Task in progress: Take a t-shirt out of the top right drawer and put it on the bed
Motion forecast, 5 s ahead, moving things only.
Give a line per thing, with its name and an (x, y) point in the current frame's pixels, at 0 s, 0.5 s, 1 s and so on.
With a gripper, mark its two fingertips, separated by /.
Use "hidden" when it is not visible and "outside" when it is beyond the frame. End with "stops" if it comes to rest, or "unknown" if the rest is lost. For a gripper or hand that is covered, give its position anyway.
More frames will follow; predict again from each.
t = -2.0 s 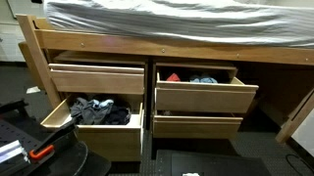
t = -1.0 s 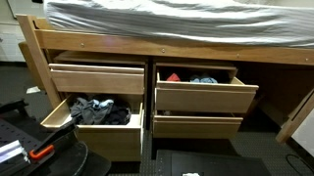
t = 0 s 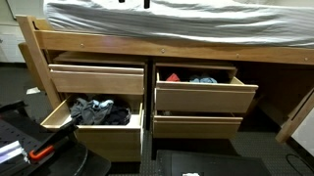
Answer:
gripper: (148, 6)/(124, 2) (140, 15)/(116, 7) (154, 30)/(131, 21) (162, 33)/(139, 26) (165, 48)/(146, 42) (170, 52)/(153, 50) (178, 53)/(162, 54) (183, 60)/(168, 62) (181, 67)/(167, 69) (181, 68)/(167, 70) (179, 72)/(165, 74)

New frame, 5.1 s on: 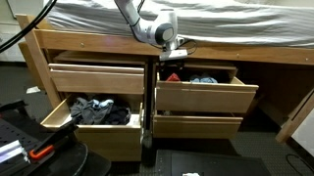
red t-shirt: (173, 81) (173, 81) (173, 81) (173, 81) (173, 81) (173, 81) (177, 78) (185, 71) (198, 58) (205, 42) (192, 27)
gripper: (179, 72)/(165, 74) (181, 73)/(167, 75) (183, 75)/(170, 77) (182, 78)/(169, 80) (180, 80)/(169, 81) (177, 83)/(173, 83) (179, 80)/(178, 80) (197, 50)/(197, 50) (212, 20)/(211, 20) outside outside

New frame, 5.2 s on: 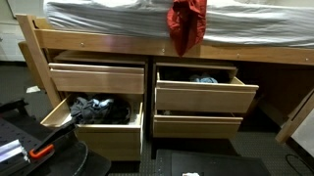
red t-shirt: (187, 21) (168, 16) (149, 10) (134, 6) stops

